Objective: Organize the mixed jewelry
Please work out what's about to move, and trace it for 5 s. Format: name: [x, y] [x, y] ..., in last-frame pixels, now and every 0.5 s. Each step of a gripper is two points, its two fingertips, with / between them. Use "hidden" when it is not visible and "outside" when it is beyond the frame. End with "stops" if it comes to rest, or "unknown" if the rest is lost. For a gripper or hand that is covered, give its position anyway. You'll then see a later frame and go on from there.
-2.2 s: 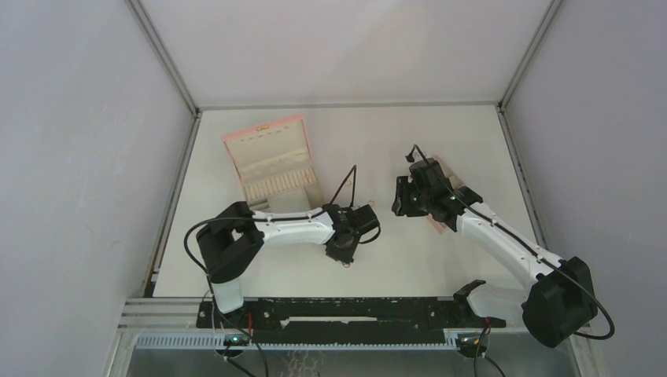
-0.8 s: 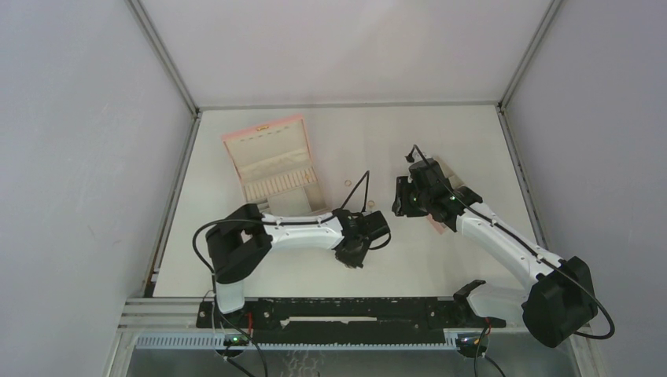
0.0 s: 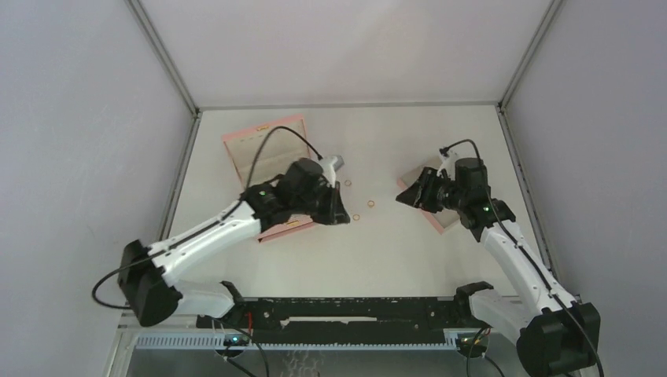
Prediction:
small gold ring: hidden [345, 177] [342, 176] [339, 173] [338, 175] [336, 175] [356, 171] [377, 167] [384, 182] [367, 213] [360, 219]
robot's left gripper: [350, 220]/[350, 220] [343, 183]/[343, 183] [340, 171]/[340, 171] [337, 169]/[337, 169] [336, 172]/[336, 172] [335, 172]/[335, 172] [335, 171]/[335, 171] [329, 183]/[338, 163] [330, 198]/[342, 203] [344, 219]/[348, 229] [353, 215]/[354, 222]
robot's right gripper: [398, 197]/[406, 199] [380, 188]/[381, 187] [339, 207]/[351, 195] [340, 187]/[355, 177] [333, 184]/[345, 175] [333, 179]/[337, 176] [335, 175]/[335, 175] [353, 164]/[353, 164] [388, 185]/[388, 185] [368, 213]/[368, 213] [362, 217]/[362, 217]

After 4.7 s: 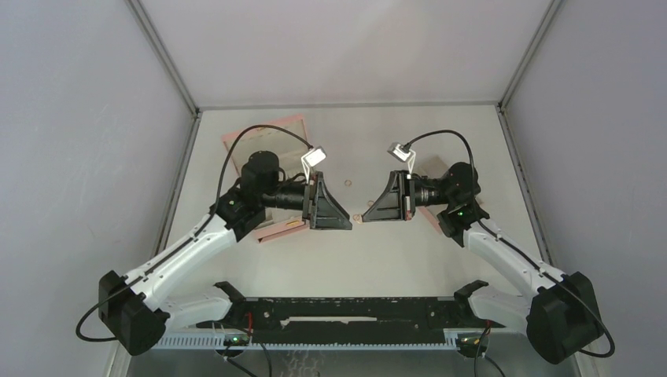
robot's left gripper: [350, 217]/[352, 225] [357, 219]/[358, 223] [360, 217]/[360, 219] [362, 222]/[362, 222] [359, 219]/[359, 219] [291, 186]/[291, 186] [261, 189]/[261, 189] [255, 187]/[255, 187] stops
robot's right gripper: [362, 217]/[362, 217] [362, 218]/[362, 218] [361, 221]/[361, 221] [362, 223]/[362, 223] [365, 220]/[363, 218] [388, 187]/[396, 187] [394, 190]/[403, 190] stops

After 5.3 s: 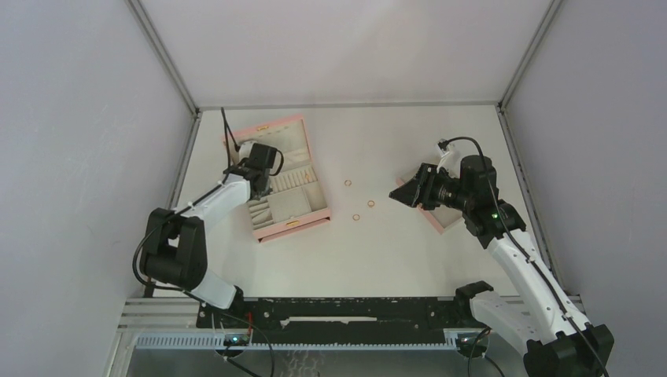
robot's left gripper: [251, 193]/[257, 192] [253, 189]/[260, 187] [272, 183]/[282, 182] [304, 211]/[316, 212] [295, 214]/[308, 213] [294, 217]/[307, 216] stops
robot's right gripper: [391, 193]/[400, 194] [391, 193]/[400, 194] [389, 194]/[398, 194] [379, 204]/[387, 203] [369, 191]/[375, 190] [371, 199]/[377, 198] [371, 199]/[377, 199] [375, 201]/[378, 203] [376, 203]/[378, 205] [372, 205]/[374, 207] [366, 184]/[370, 186]

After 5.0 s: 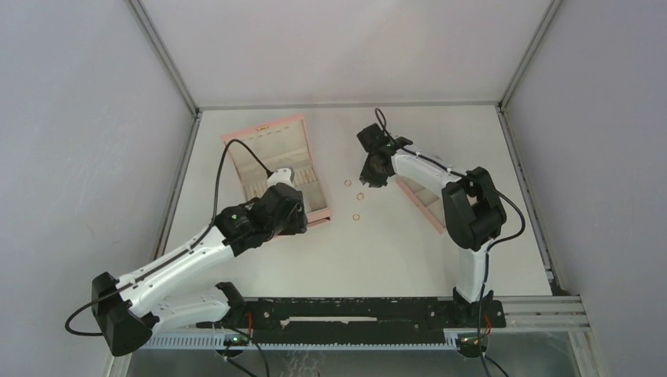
robot's left gripper: [293, 220]/[306, 220] [288, 222]/[302, 221] [288, 222]/[302, 221] [288, 222]/[302, 221] [288, 222]/[302, 222] [295, 222]/[309, 222] [318, 206]/[330, 204] [340, 202]/[346, 200] [348, 196]/[352, 193] [351, 193]/[352, 193] [346, 195]/[346, 195]
robot's right gripper: [365, 184]/[370, 185] [362, 189]/[366, 188] [362, 195]/[367, 194] [360, 194]/[364, 192] [361, 193]/[361, 193] [364, 200]/[364, 200] [357, 193]/[357, 193] [353, 190]/[353, 190] [354, 189]/[354, 189] [354, 190]/[354, 190] [358, 189]/[365, 186]

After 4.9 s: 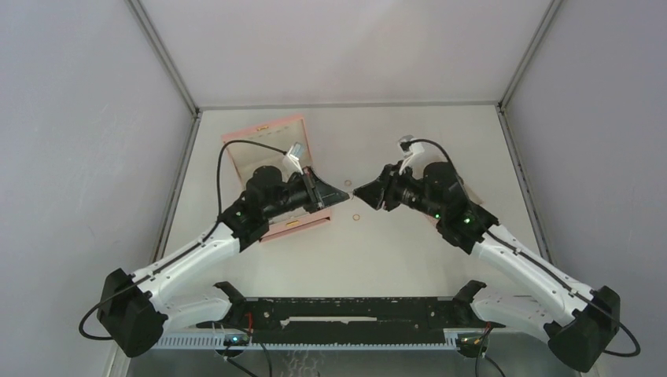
small gold ring: [351, 196] [349, 213] [348, 221] [347, 222] [346, 222] [345, 223] [341, 203] hidden hidden hidden hidden
robot's left gripper: [348, 195]/[348, 195] [347, 213]/[347, 213] [345, 220]/[345, 220] [344, 222]/[344, 222] [344, 222]/[344, 222] [342, 220]/[344, 224] [299, 200]/[316, 203] [230, 217]/[249, 203] [213, 225]/[232, 209] stops
robot's right gripper: [355, 190]/[362, 187] [364, 207]/[365, 204] [356, 225]/[355, 222] [350, 222]/[348, 220] [347, 222]/[346, 222] [345, 221]/[345, 221] [340, 185]/[340, 185] [310, 177]/[310, 177] [301, 178]/[301, 178] stops

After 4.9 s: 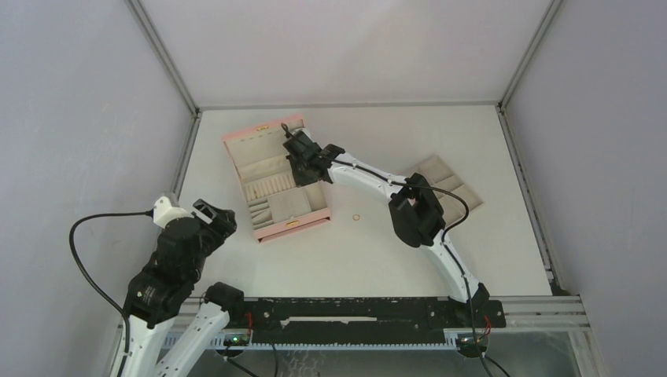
robot's left gripper: [212, 227]/[231, 211] [212, 227]/[231, 211] [212, 227]/[231, 211] [226, 223]/[247, 212] [270, 220]/[295, 219] [262, 215]/[288, 212] [252, 216]/[278, 212] stops
robot's right gripper: [300, 182]/[300, 182] [296, 182]/[301, 180] [297, 177]/[297, 177] [318, 180]/[319, 180] [368, 195]/[373, 195] [355, 178]/[360, 180] [350, 183]/[354, 185] stops

